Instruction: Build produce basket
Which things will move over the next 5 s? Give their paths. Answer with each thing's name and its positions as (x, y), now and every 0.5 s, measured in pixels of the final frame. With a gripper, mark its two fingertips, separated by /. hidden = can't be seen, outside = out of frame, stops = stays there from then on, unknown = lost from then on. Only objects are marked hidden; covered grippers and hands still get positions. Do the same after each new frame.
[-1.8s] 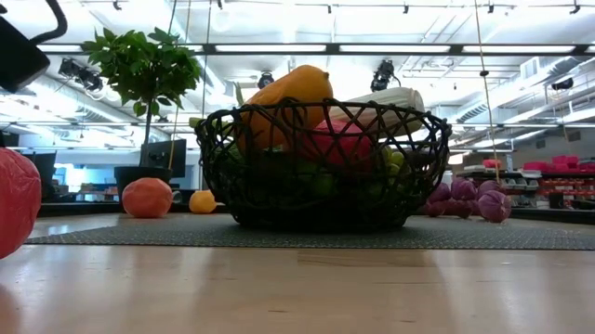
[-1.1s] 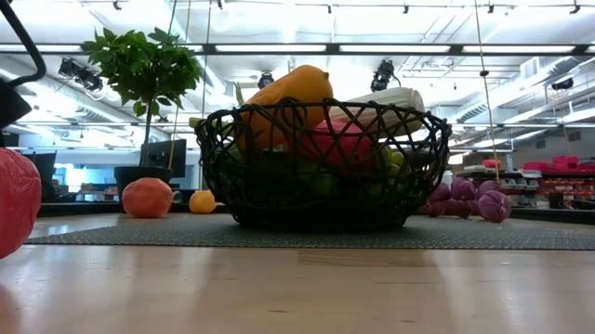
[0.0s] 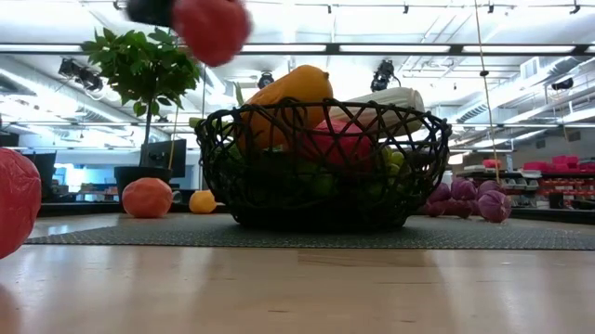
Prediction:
red pomegranate: (212, 26) (237, 34) (256, 55) (252, 112) (255, 116) (258, 118) (258, 118) (258, 118) (258, 118) hidden hidden
robot's left gripper: (195, 47)/(225, 5) (242, 57)/(266, 23) (246, 58)/(268, 25) (253, 66)/(273, 27) (204, 49)/outside outside outside outside outside outside outside
robot's right gripper: outside outside outside outside outside outside outside outside outside outside/(65, 126) outside/(90, 125)

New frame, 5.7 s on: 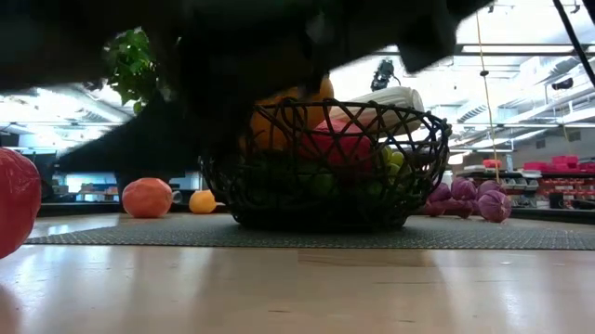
red pomegranate: (9, 201) hidden hidden hidden (220, 3) (297, 61) (335, 104) hidden hidden hidden hidden
robot's left gripper: outside outside outside outside outside outside outside (211, 27)/(227, 1) (179, 81)/(195, 68) (181, 130)/(208, 125) (197, 156)/(225, 150)
robot's right gripper: outside/(74, 156) outside outside outside/(4, 27) outside/(238, 20) (276, 61)/(316, 77) (316, 106)/(350, 109) (317, 114)/(346, 120) (342, 120)/(366, 121) (339, 100)/(368, 108) (341, 80)/(375, 97)

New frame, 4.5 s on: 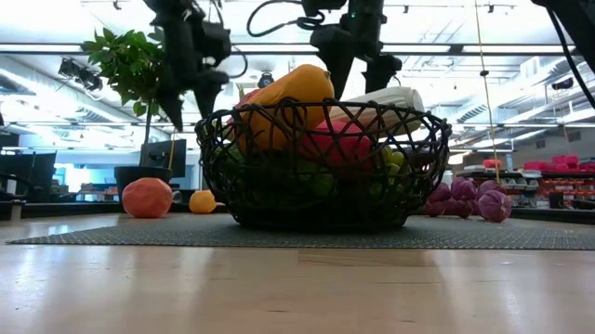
yellow lemon: (203, 202) (203, 202) (203, 202) (203, 202) (203, 202) (203, 202) (205, 202) (204, 202) (230, 136) (261, 66) (284, 20)
robot's left gripper: (181, 130)/(208, 125) (197, 156)/(225, 150) (198, 187)/(225, 186) (200, 179)/(225, 184) (195, 193)/(220, 202) (192, 201)/(215, 211) (197, 204)/(219, 212) (203, 205)/(216, 211) (219, 155)/(231, 159) (264, 79)/(277, 71) (299, 25)/(311, 0)
robot's right gripper: (339, 100)/(368, 108) (341, 80)/(375, 97) (365, 36)/(408, 59) (373, 30)/(420, 51) (376, 28)/(423, 49) (377, 28)/(422, 50) (377, 27)/(422, 50) (378, 27)/(421, 50) (380, 3)/(418, 27) (381, 4)/(413, 27) outside

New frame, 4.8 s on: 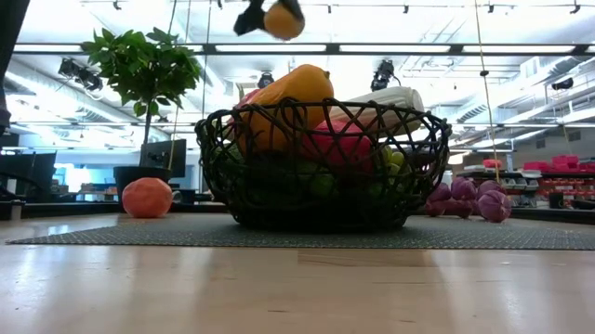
robot's left gripper: (288, 40)/(301, 20) (288, 37)/(301, 18) (298, 60)/(313, 37) (293, 77)/(314, 52) (222, 82)/(232, 57) (221, 71)/(221, 41) (207, 30)/outside (178, 14)/outside (121, 66)/(96, 24) (134, 107)/(123, 88) (154, 150)/(135, 155)

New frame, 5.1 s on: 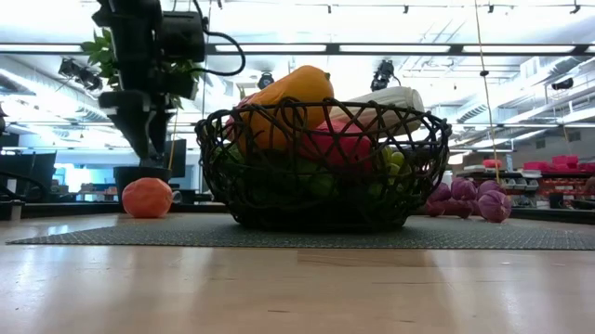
orange: (147, 198) (149, 198) (150, 198) (149, 198) (149, 198) (166, 169) (210, 96) (254, 24) (292, 46) (317, 75) (374, 114)
robot's left gripper: (161, 152)/(145, 158) (149, 177)/(134, 184) (155, 188)/(146, 195) (146, 211)/(136, 219) (147, 215)/(137, 223) (148, 199)/(145, 204) (179, 133)/(189, 127) (254, 54)/(266, 23) (303, 69)/(318, 41) (315, 93)/(331, 71) (316, 108)/(333, 85)
robot's right gripper: outside outside outside outside outside outside outside outside outside/(419, 8) outside/(433, 3) outside/(434, 3)

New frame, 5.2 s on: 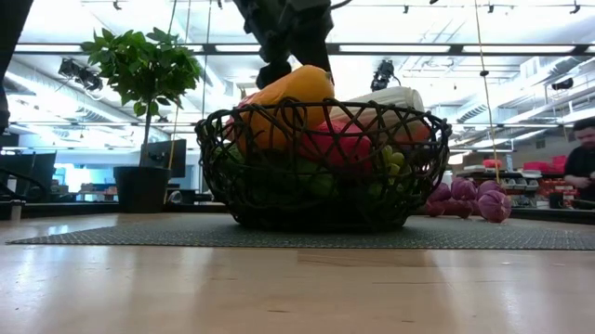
purple garlic bunch: (465, 199) (465, 199) (465, 199) (465, 199) (465, 199) (465, 199) (465, 199) (465, 199) (465, 199) (456, 184) (443, 157)
robot's left gripper: (308, 112)/(331, 87) (297, 89)/(319, 60) (288, 17)/outside (244, 34)/outside (254, 32)/outside (292, 21)/outside outside outside outside outside outside
robot's right gripper: outside/(434, 3) outside/(445, 12) (407, 30)/(457, 53) (397, 62)/(442, 76) (404, 98)/(437, 104) (421, 135)/(442, 135) (434, 171)/(449, 168) (422, 186)/(439, 183) (417, 193)/(437, 188) (431, 210)/(452, 203) (438, 212)/(451, 208)

